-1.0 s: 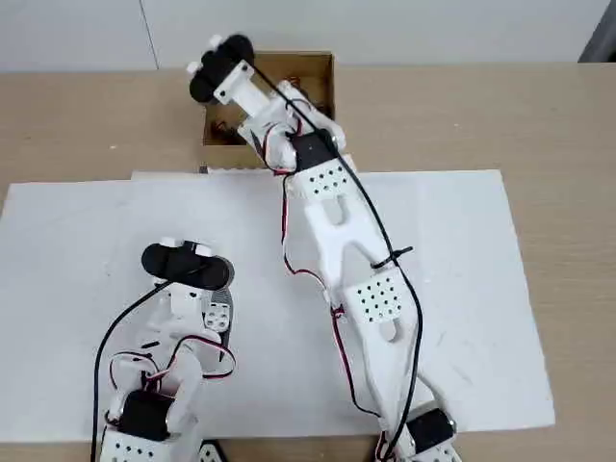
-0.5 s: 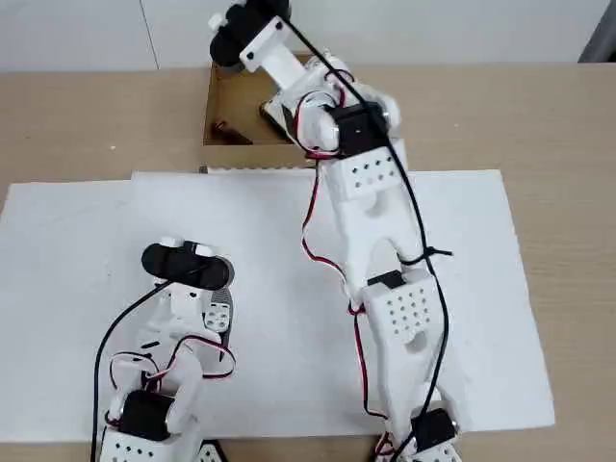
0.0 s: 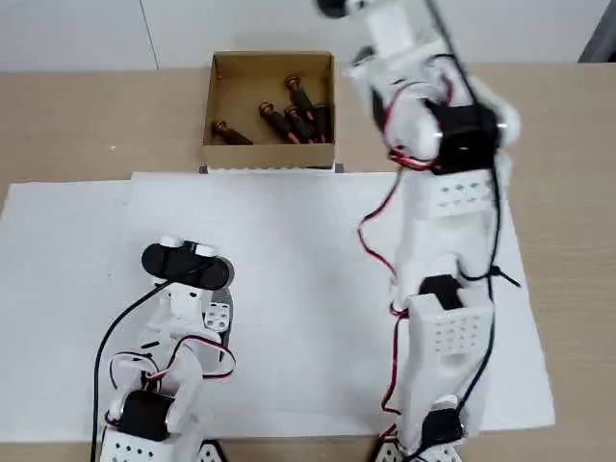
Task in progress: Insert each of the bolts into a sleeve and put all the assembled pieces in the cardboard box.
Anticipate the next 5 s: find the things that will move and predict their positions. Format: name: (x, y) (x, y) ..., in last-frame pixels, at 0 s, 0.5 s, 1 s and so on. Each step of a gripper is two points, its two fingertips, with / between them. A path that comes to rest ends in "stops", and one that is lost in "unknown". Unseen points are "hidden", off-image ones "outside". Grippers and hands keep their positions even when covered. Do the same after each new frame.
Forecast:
right gripper: (358, 64)/(387, 69) (431, 121)/(458, 123) (472, 175)/(495, 175) (446, 229)/(464, 229) (430, 258)/(447, 261) (432, 269)/(448, 272) (435, 280)/(449, 283) (436, 287)/(449, 290) stops

